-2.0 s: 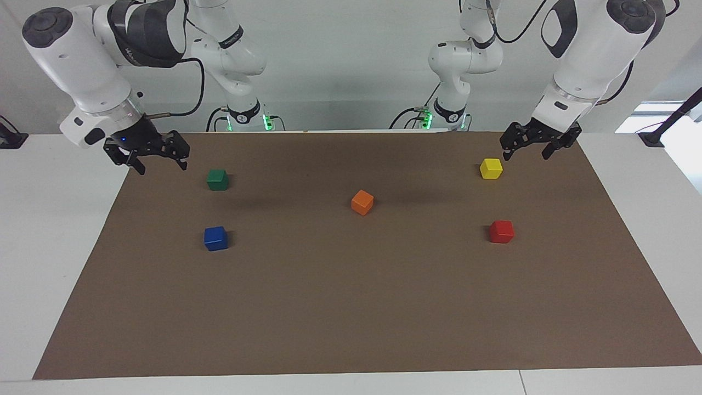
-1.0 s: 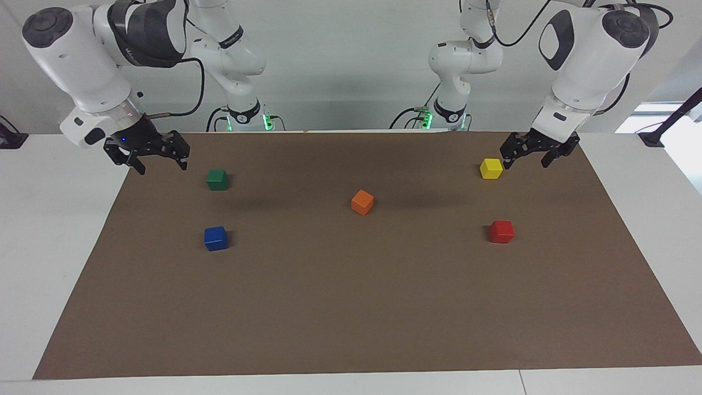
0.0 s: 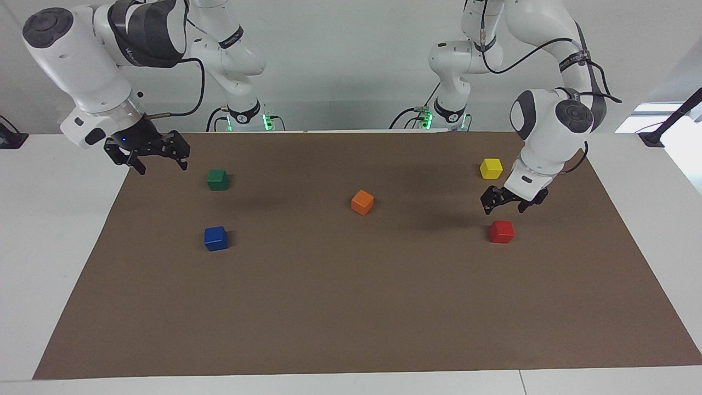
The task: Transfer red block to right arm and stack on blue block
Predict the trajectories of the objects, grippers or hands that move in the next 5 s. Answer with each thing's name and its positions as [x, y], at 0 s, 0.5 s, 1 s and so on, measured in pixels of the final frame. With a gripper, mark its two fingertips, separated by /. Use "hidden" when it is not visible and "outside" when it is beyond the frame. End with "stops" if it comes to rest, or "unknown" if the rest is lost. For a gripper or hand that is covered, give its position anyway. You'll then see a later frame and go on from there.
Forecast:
red block: [501, 232] [501, 232] [501, 232] [501, 232] [502, 231] [498, 222] [463, 204] [428, 186] [387, 170] [342, 157] [297, 143]
robot's left gripper: [488, 212]/[519, 210] [496, 222]/[525, 219] [490, 230]/[519, 227] [487, 237]/[515, 234] [490, 238]/[511, 235] [497, 229]/[513, 227] [472, 213]/[485, 206] [435, 198]/[442, 187] [377, 185]/[381, 172] [337, 170]/[338, 155] [297, 155]/[297, 141]
robot's right gripper: [145, 171]/[183, 167] [146, 175]/[185, 171] [148, 180]/[186, 178] [161, 190]/[198, 189] [163, 191]/[200, 190] [165, 192]/[202, 191] [187, 194]/[218, 188] [201, 183]/[214, 165] [222, 165]/[217, 141] [235, 165]/[212, 145] [253, 166]/[231, 147]

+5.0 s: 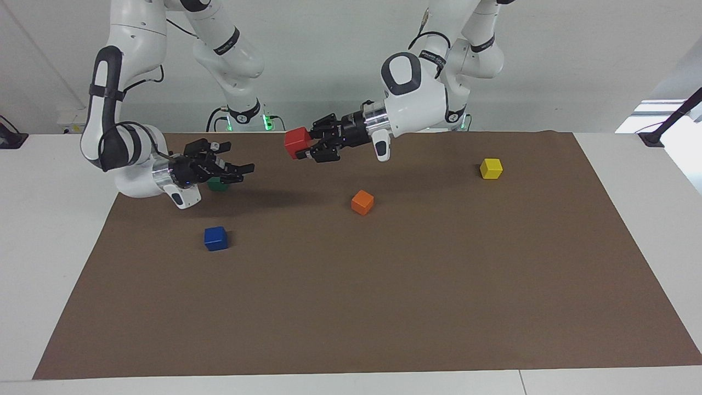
red block: [297, 143] [290, 142] [285, 144] [286, 149] [287, 150] [288, 152] [290, 155] [292, 158] [294, 163] [294, 161] [298, 171]
robot's left gripper: [297, 155]/[297, 141] [287, 151]/[286, 137] [285, 159]/[282, 144] [286, 162]/[284, 147] [287, 162]/[284, 147] [289, 164]/[286, 149] [293, 171]/[289, 155] [295, 174]/[291, 159] [296, 176]/[292, 160] [295, 175]/[291, 159] [302, 181]/[295, 154]
robot's right gripper: [253, 166]/[231, 147] [262, 173]/[243, 152] [277, 176]/[258, 156] [292, 181]/[275, 161] [296, 182]/[280, 162] [297, 182]/[281, 162] [298, 180]/[283, 159] [300, 178]/[286, 159] [300, 175]/[292, 163] [299, 175]/[292, 162] [302, 183]/[298, 172]

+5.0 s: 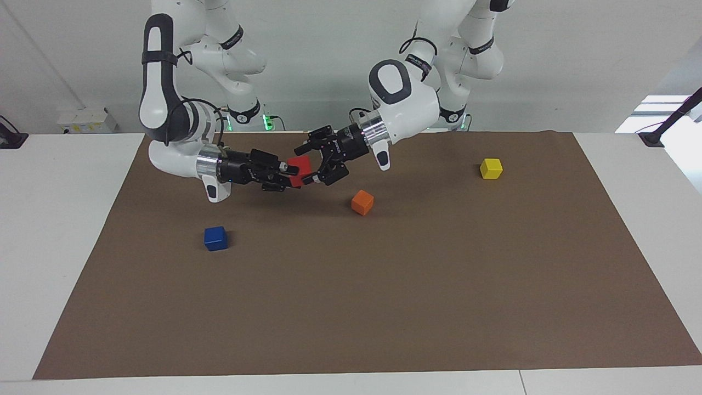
red block: [298, 171] [283, 170] [231, 174] [184, 175] [173, 196] [184, 222] [201, 221] [203, 221] [204, 224] stops
robot's left gripper: [302, 181]/[295, 154] [317, 191]/[307, 163] [355, 209]/[347, 183] [394, 211]/[399, 190] [430, 200]/[448, 186] [474, 188]/[502, 185] [499, 181]/[529, 182] [514, 172]/[548, 172] [498, 160]/[532, 158] [496, 151]/[531, 148] [496, 151]/[530, 148]
robot's right gripper: [302, 183]/[298, 172] [287, 184]/[292, 173] [228, 183]/[243, 175] [161, 180]/[183, 178] [157, 204]/[179, 203] [180, 232]/[201, 231] [195, 227]/[215, 226] [191, 227]/[211, 226] [193, 230]/[212, 229] [195, 236]/[214, 234] [197, 237]/[216, 236]

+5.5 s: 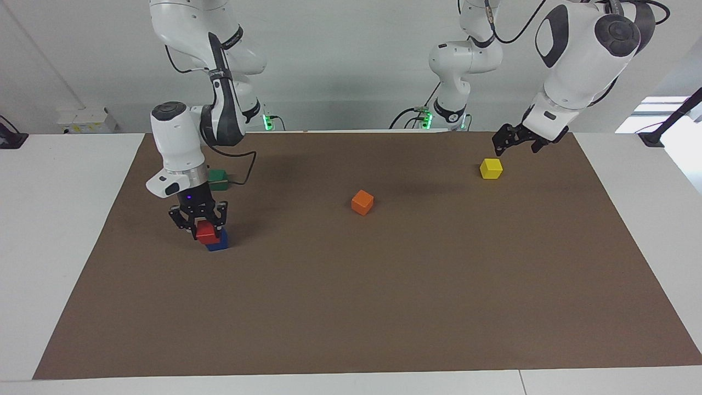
robot's right gripper: [197, 238]/[216, 236] [199, 238]/[219, 236] [200, 238]/[219, 236] [200, 238]/[219, 236] [200, 238]/[219, 236] [192, 235]/[225, 232] [190, 233]/[224, 230] [174, 207]/[210, 205] [155, 151]/[194, 150] [136, 141]/[176, 140] [139, 142]/[179, 140]

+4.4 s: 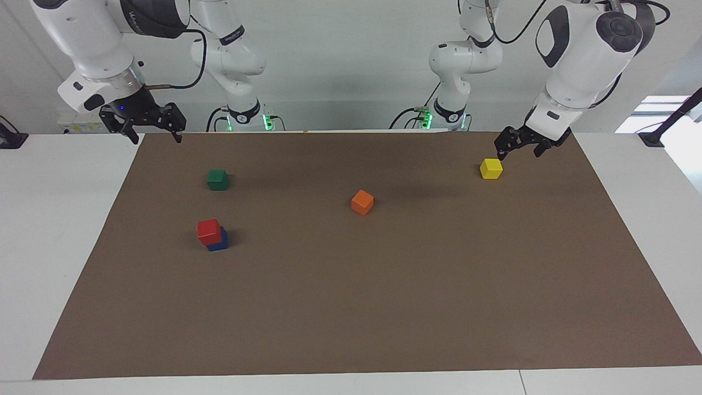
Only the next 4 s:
robot's right gripper: [138, 140]/[178, 139] [138, 142]/[178, 141] [142, 143]/[182, 140] [129, 144]/[169, 142] [122, 136]/[163, 135] [110, 130]/[151, 129] [112, 133]/[153, 132] [113, 145]/[154, 144] [116, 145]/[156, 143]

